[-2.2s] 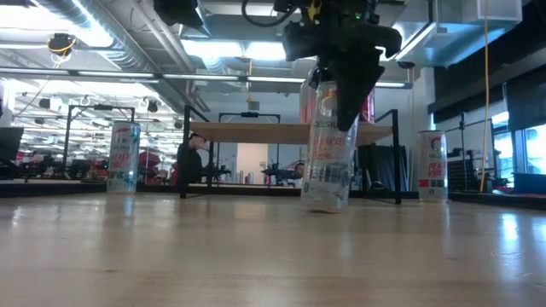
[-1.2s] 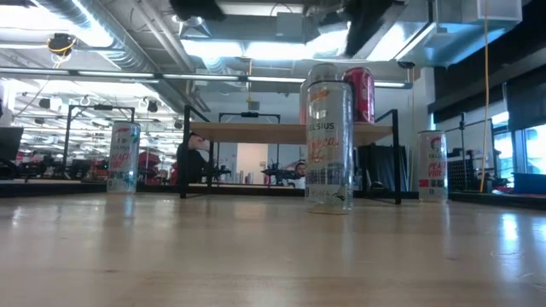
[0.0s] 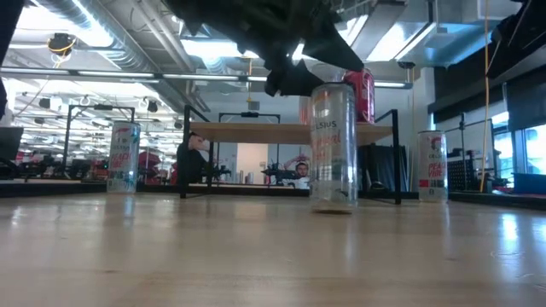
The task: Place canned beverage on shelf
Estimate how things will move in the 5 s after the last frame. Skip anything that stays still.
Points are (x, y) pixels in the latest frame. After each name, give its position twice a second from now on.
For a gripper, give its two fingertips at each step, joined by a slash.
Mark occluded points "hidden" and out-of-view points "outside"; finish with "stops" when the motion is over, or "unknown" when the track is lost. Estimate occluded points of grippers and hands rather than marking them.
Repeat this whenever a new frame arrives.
white Celsius can with orange logo: (334, 148) (334, 148) (334, 148) (334, 148) (323, 100) (283, 30) (274, 65) (273, 89) (276, 95) stops
robot's left gripper: (336, 98)/(359, 71) (345, 65)/(369, 32) (335, 99)/(357, 76) (332, 121)/(356, 102) (321, 73)/(338, 53) (279, 11)/outside (265, 47)/(281, 37) (268, 77)/(284, 71) (272, 83)/(288, 76) (273, 82)/(289, 75) (267, 69)/(291, 57)
robot's right gripper: (512, 50)/(491, 77) (504, 48)/(486, 75) (504, 48)/(486, 75) (497, 44)/(482, 72) (480, 43)/(469, 68) (474, 40)/(464, 65) (472, 40)/(463, 65) (472, 41)/(461, 64) (472, 41)/(462, 64) (472, 41)/(462, 64) (478, 40)/(465, 65)

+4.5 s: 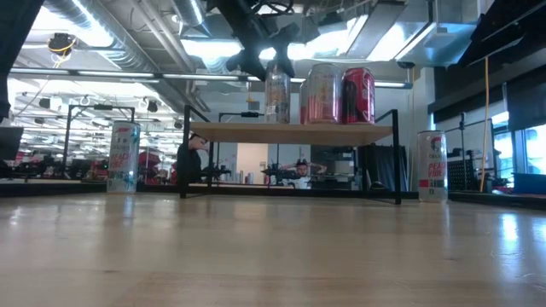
robot's left gripper: (273, 82)/(289, 75) (267, 69)/(291, 57) (259, 11)/outside outside outside outside outside outside outside outside (210, 48)/(197, 3)
robot's right gripper: (472, 41)/(462, 64) (478, 40)/(465, 65) (520, 1)/(485, 45) outside outside outside outside outside outside outside/(539, 28) (385, 73)/(380, 91)

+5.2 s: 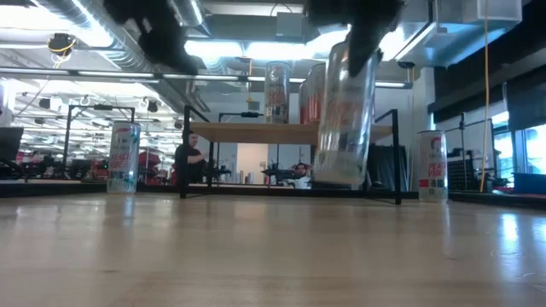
white Celsius can with orange logo: (346, 115) (337, 126) (327, 136) (319, 145) (320, 145) (321, 145) (308, 76) (282, 34) (276, 64) (280, 80) (283, 86)
robot's left gripper: (197, 75)/(181, 34) (192, 90)/(179, 55) (196, 89)/(184, 58) (254, 65)/(254, 31) (305, 108)/(314, 80) (326, 128)/(343, 102) (334, 66)/(348, 42) (284, 7)/outside (279, 47)/(290, 34) (288, 65)/(301, 55) (287, 74)/(301, 63)
robot's right gripper: (352, 75)/(351, 92) (327, 101)/(327, 114) (317, 95)/(317, 114) outside/(352, 24) outside/(431, 20) (477, 7)/(458, 39) (461, 14)/(448, 40) (442, 19)/(434, 39) (436, 13)/(429, 35) stops

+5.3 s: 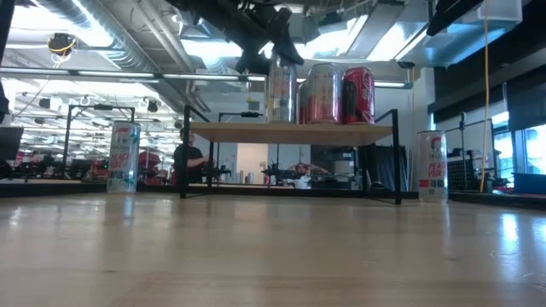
white and teal Celsius can: (124, 157) (124, 157) (124, 157) (124, 157) (124, 157) (124, 157) (124, 157) (129, 149) (146, 125) (187, 86) (223, 60)
robot's left gripper: (286, 75)/(302, 63) (272, 40)/(286, 22) (193, 46)/(210, 38) (160, 69)/(181, 67) (129, 102)/(156, 102) (123, 118)/(150, 120) (117, 134)/(144, 137) (119, 142)/(137, 145) (141, 100)/(157, 100) (169, 46)/(184, 42) (218, 46)/(232, 41)
robot's right gripper: (437, 13)/(430, 35) (436, 12)/(429, 35) (435, 12)/(429, 35) (437, 15)/(432, 37) (465, 22)/(444, 36) (435, 28)/(431, 40) stops

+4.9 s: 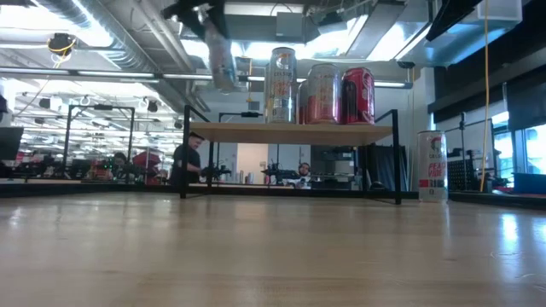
white and teal Celsius can: (219, 55) (236, 77) (245, 91) stops
robot's left gripper: (208, 43)/(222, 39) (233, 70)/(247, 67) (236, 81)/(250, 78) (235, 81)/(253, 76) (236, 80)/(254, 75) (234, 75)/(257, 66) (199, 17)/(217, 2) outside outside stops
robot's right gripper: (437, 30)/(429, 40) (436, 26)/(427, 39) (435, 26)/(427, 39) (435, 26)/(427, 39) (435, 26)/(427, 39) (436, 27)/(427, 39) (409, 30)/(422, 35) (408, 89)/(432, 90) (412, 119)/(439, 121) (416, 129)/(442, 128) (414, 150)/(440, 147)

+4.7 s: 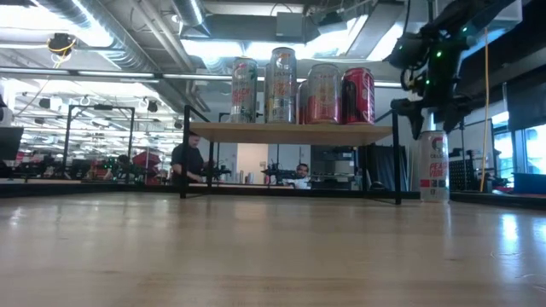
white and pink Celsius Peach Vibe can: (434, 166) (431, 166) (430, 148) (429, 130) (416, 114) (352, 101) (346, 128) (341, 143) (334, 150) stops
robot's left gripper: outside outside outside outside outside (214, 10)/outside (221, 45)/(234, 12) (213, 43)/(231, 4) (221, 45)/(240, 3) (231, 50)/(251, 16) (293, 90)/(315, 70)
robot's right gripper: (416, 136)/(442, 134) (415, 152)/(438, 149) (423, 134)/(443, 133) (431, 115)/(448, 117) (404, 78)/(411, 91) (335, 57)/(341, 72) (336, 98)/(343, 107) (329, 124)/(344, 130) (317, 118)/(338, 129) (342, 51)/(357, 78) (393, 33)/(401, 57)

